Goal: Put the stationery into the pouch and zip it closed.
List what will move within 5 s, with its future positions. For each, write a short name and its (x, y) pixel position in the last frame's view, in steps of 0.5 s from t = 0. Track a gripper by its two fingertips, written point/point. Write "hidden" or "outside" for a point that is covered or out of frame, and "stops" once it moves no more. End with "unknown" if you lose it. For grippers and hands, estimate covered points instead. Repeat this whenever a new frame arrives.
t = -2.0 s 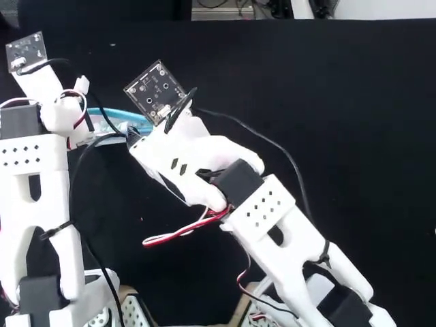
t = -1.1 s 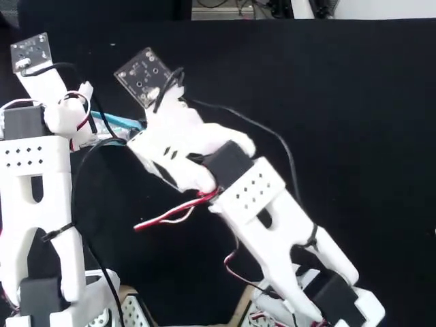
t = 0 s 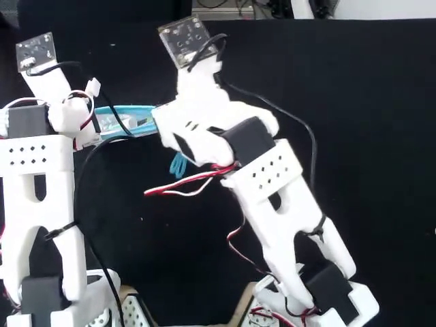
right gripper: (159, 124)/(165, 121) (154, 128)/(159, 125) (155, 125)/(161, 123) (150, 127)/(155, 124) (149, 127)/(154, 124) (151, 127)/(157, 124) (150, 126)/(159, 123) (144, 123)/(155, 119) (134, 120)/(146, 114) (128, 124)/(140, 117) (145, 123)/(157, 117)

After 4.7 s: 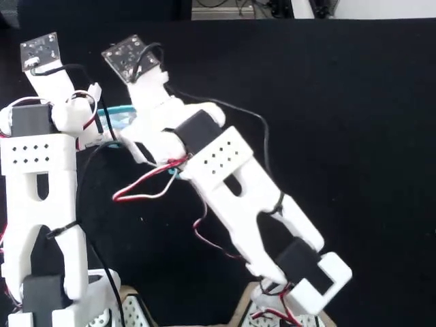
right gripper: (127, 127)/(139, 121) (156, 121)/(168, 114) (192, 138)/(205, 131) (184, 140)/(208, 117) (181, 139)/(202, 110) (177, 136)/(196, 105) (176, 134)/(186, 116) (177, 129)/(183, 117) (176, 118)/(181, 110) (174, 113)/(179, 107) (172, 108)/(177, 103)

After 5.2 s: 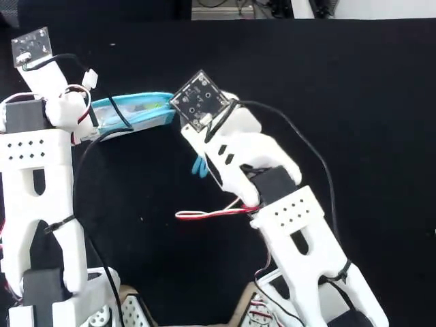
left gripper: (82, 107)/(89, 110) (82, 106)/(89, 108) (79, 101)/(93, 102) (75, 97)/(97, 95) (75, 97)/(97, 95) (75, 97)/(97, 95) (75, 97)/(97, 95) (75, 97)/(97, 95) (75, 97)/(97, 95) (75, 97)/(97, 94) (73, 95)/(96, 91)
right gripper: (171, 106)/(176, 101) (164, 92)/(170, 84) (163, 92)/(171, 83) (171, 115)/(186, 99) (177, 117)/(198, 96) (171, 120)/(189, 97) (170, 118)/(181, 103) (170, 117)/(177, 107) (169, 117)/(175, 110) stops

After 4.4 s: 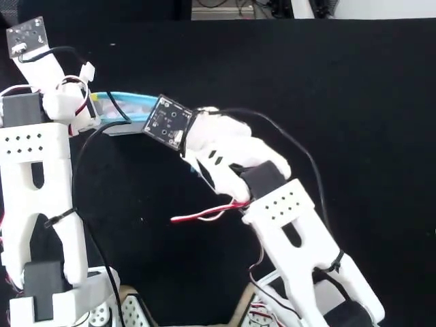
blue-trimmed mesh zipper pouch: (125, 113) (125, 113) (125, 113) (125, 114) (125, 116) (137, 109) (149, 103) (158, 98) (158, 101) (157, 105) (156, 109)
left gripper: (75, 97)/(97, 95) (73, 96)/(96, 92) (70, 92)/(95, 87) (61, 83)/(90, 78) (52, 74)/(86, 69) (73, 82)/(106, 76) (94, 91)/(125, 83) (111, 104)/(142, 95) (115, 134)/(148, 125) (131, 141)/(166, 141) (147, 149)/(183, 157)

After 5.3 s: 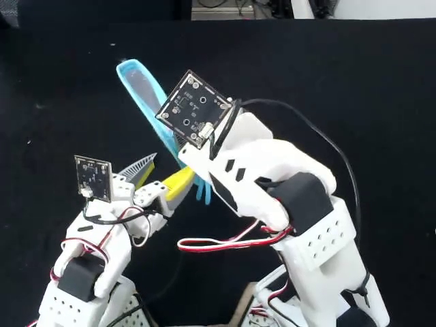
blue-trimmed mesh zipper pouch: (155, 112) (155, 112) (157, 104) (170, 106) (171, 108) (171, 111) (170, 115) (166, 121) stops
left gripper: (156, 153)/(194, 167) (164, 144)/(196, 162) (154, 138)/(173, 144) (157, 140)/(168, 142) (156, 141)/(167, 143) (156, 141)/(165, 144) (153, 144)/(163, 148) (149, 151)/(158, 156) stops
right gripper: (172, 120)/(177, 115) (172, 120)/(177, 115) (171, 123)/(176, 119) (169, 130)/(174, 125) (170, 127)/(175, 122) (171, 125)/(176, 120) (176, 122)/(183, 114) (188, 120)/(198, 106) (162, 150)/(179, 127) (163, 143)/(187, 113) (168, 136)/(187, 114)

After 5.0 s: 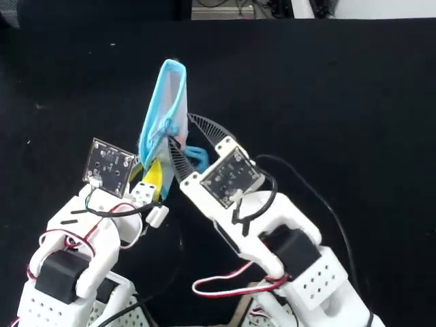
right gripper: (168, 136)/(187, 114) (165, 147)/(184, 123) (160, 156)/(179, 130) (152, 157)/(169, 134) (158, 141)/(169, 127) (176, 115)/(184, 106) (193, 89)/(200, 84) (178, 135)/(200, 114) (153, 145)/(171, 119) (173, 125)/(194, 99) (174, 129)/(189, 105)

